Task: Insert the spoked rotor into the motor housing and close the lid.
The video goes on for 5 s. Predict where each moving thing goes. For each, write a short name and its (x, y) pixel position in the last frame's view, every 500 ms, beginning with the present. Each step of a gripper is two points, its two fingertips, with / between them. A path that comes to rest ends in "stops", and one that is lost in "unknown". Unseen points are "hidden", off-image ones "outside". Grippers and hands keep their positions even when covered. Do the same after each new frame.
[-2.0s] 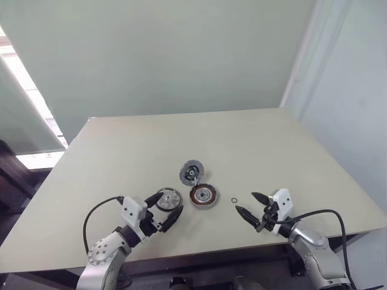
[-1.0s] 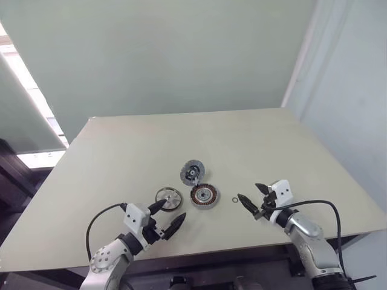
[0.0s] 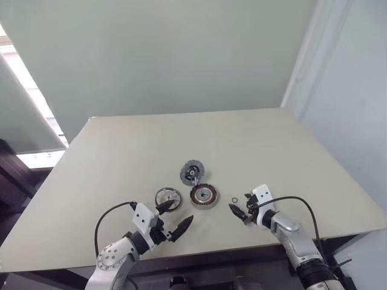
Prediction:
small black ring washer: (234, 200) (234, 200) (234, 200) (230, 194) (219, 187) (206, 192) (203, 194) stops
right gripper: (229, 204)/(244, 195) (225, 204)/(241, 195) (232, 202)/(235, 198) (227, 196)/(231, 192) (216, 189)/(220, 185) (203, 194)/(207, 190) (201, 196)/(204, 192) stops

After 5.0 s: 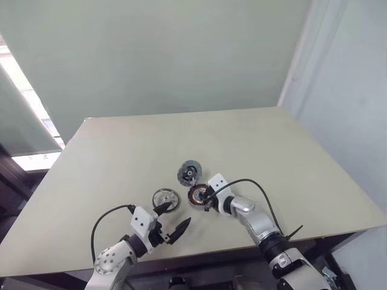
spoked metal rotor: (165, 200) (165, 200) (165, 200) (165, 200) (165, 200) (165, 200) (167, 199) (170, 195) (166, 197) (166, 219) (189, 203)
left gripper: (172, 202)/(191, 217) (172, 202)/(191, 217) (172, 202)/(191, 217) (171, 203)/(190, 218) (161, 207)/(180, 216) (147, 213)/(162, 210) (168, 199)/(170, 200) (170, 191)/(173, 194) (164, 193)/(167, 195) (163, 214)/(164, 216) (184, 197)/(186, 199)
right gripper: (200, 197)/(203, 193) (199, 197)/(203, 193) (199, 197)/(203, 193) (198, 197)/(202, 193) (198, 196)/(202, 192) (199, 195)/(202, 192) (202, 196)/(204, 194) (205, 196)/(207, 195) (207, 196)/(209, 195) (210, 198)/(212, 196) (218, 205)/(220, 202)

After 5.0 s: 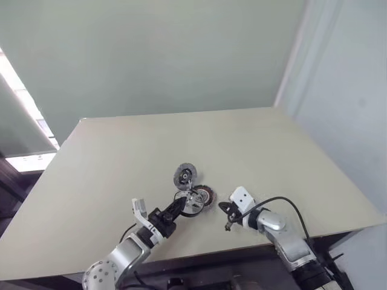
spoked metal rotor: (189, 203) (200, 192) (201, 195) (204, 193) (205, 193) (206, 193) (206, 193) (206, 195) stops
left gripper: (184, 197)/(186, 199) (196, 187)/(198, 189) (197, 190)/(199, 192) (199, 187)/(201, 190) (201, 188)/(203, 191) (202, 188)/(203, 191) (202, 188)/(204, 191) (203, 188)/(205, 191) (204, 188)/(206, 190) (206, 180)/(208, 182) (197, 180)/(200, 182)
right gripper: (218, 205)/(220, 202) (224, 206)/(226, 204) (226, 208)/(227, 206) stops

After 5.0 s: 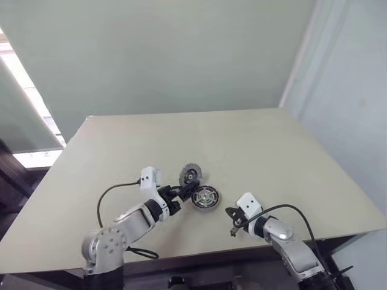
round grey motor lid: (190, 176) (190, 176) (190, 176) (190, 176) (190, 176) (190, 176) (190, 176) (190, 176) (190, 176) (194, 175) (199, 172)
left gripper: (197, 180)/(200, 182) (207, 196)/(210, 198) (208, 193)/(211, 196) (197, 179)/(200, 182) (176, 201)/(179, 202) (174, 204)/(176, 205) (178, 205)/(180, 207) (180, 206)/(182, 207) stops
right gripper: (225, 210)/(227, 208) (223, 210)/(225, 208) (224, 211)/(226, 208) (227, 205)/(229, 203) (218, 217)/(229, 197) (213, 230)/(224, 202) (216, 224)/(221, 196) (211, 222)/(216, 195) (208, 216)/(213, 195) (205, 213)/(212, 191) (198, 208)/(210, 189)

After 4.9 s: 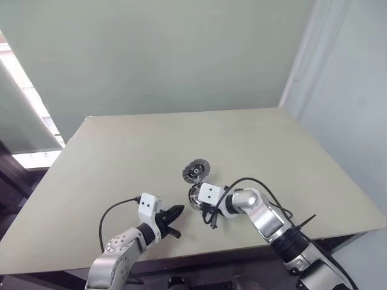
spoked metal rotor: (202, 195) (204, 199) (217, 204) (203, 206) (201, 208) (199, 210) (200, 210) (202, 209) stops
motor housing with copper coils: (202, 197) (204, 201) (217, 205) (203, 208) (201, 210) (199, 211) (200, 211) (202, 210) stops
round grey motor lid: (197, 171) (207, 174) (225, 181) (210, 181) (207, 183) (204, 184) (205, 184) (212, 187) (217, 188) stops
left gripper: (182, 205)/(184, 206) (179, 205)/(181, 206) (180, 205)/(183, 207) (181, 205)/(183, 207) (176, 205)/(178, 207) stops
right gripper: (199, 208)/(209, 188) (192, 207)/(212, 193) (205, 207)/(227, 196) (191, 211)/(212, 199) (193, 225)/(211, 202) (199, 238)/(209, 207) (204, 229)/(211, 202) (205, 225)/(211, 199) (203, 222)/(210, 198) (195, 219)/(208, 197) (191, 221)/(207, 195)

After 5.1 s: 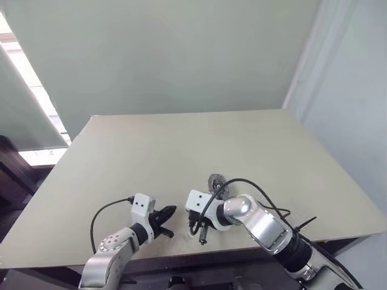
round grey motor lid: (219, 188) (218, 187) (210, 192) (203, 197) (199, 199) (201, 198) (202, 198) (201, 198) (200, 200) (199, 202) (199, 204)
left gripper: (175, 205)/(177, 206) (174, 206)/(175, 207) (173, 206)/(175, 207) (173, 206)/(174, 208) (172, 207)/(174, 208) (172, 209)/(174, 210) (172, 211)/(174, 212) stops
right gripper: (191, 222)/(207, 195) (200, 204)/(213, 184) (197, 204)/(211, 188) (193, 205)/(208, 191) (195, 205)/(209, 192) (196, 206)/(206, 191) (197, 208)/(204, 189) (199, 203)/(205, 184) (198, 204)/(203, 187) (197, 208)/(201, 190) (195, 211)/(199, 193)

